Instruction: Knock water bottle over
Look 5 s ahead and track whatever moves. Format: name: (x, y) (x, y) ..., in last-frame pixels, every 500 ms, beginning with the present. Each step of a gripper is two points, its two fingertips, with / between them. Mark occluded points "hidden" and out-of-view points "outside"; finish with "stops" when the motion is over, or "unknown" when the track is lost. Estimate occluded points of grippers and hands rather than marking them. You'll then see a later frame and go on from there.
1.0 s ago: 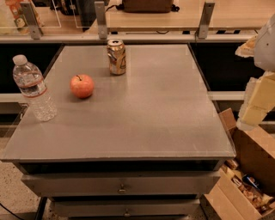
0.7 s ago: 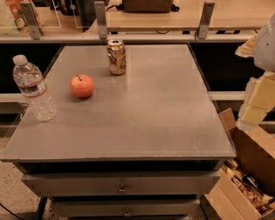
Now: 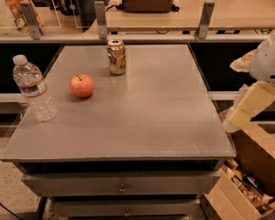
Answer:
robot gripper with yellow fingers: (228, 128)/(232, 66) (192, 124)/(206, 71) (186, 118)/(203, 66) (160, 124)/(176, 70) (117, 128)/(137, 69) (86, 133)/(111, 66) (64, 132)/(92, 66) (47, 129)/(77, 70) (33, 128)/(64, 74) (19, 125)/(52, 71) (9, 122)/(42, 68)

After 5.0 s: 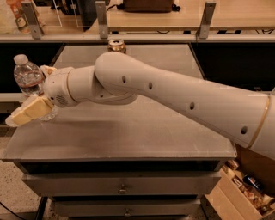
clear plastic water bottle: (35, 90) (31, 91) (27, 92) (29, 93) (37, 88) (49, 82) (66, 82) (78, 92) (90, 102) (95, 105) (96, 111)
robot gripper with yellow fingers: (9, 122)/(42, 68) (4, 118)/(32, 71) (7, 108)/(24, 80) (13, 106)/(26, 85) (23, 102)/(34, 82) (39, 98)/(47, 79) (61, 98)/(64, 80) (79, 110)/(81, 90) (93, 117)/(94, 98) (100, 122)/(100, 102) (101, 130)/(101, 107)

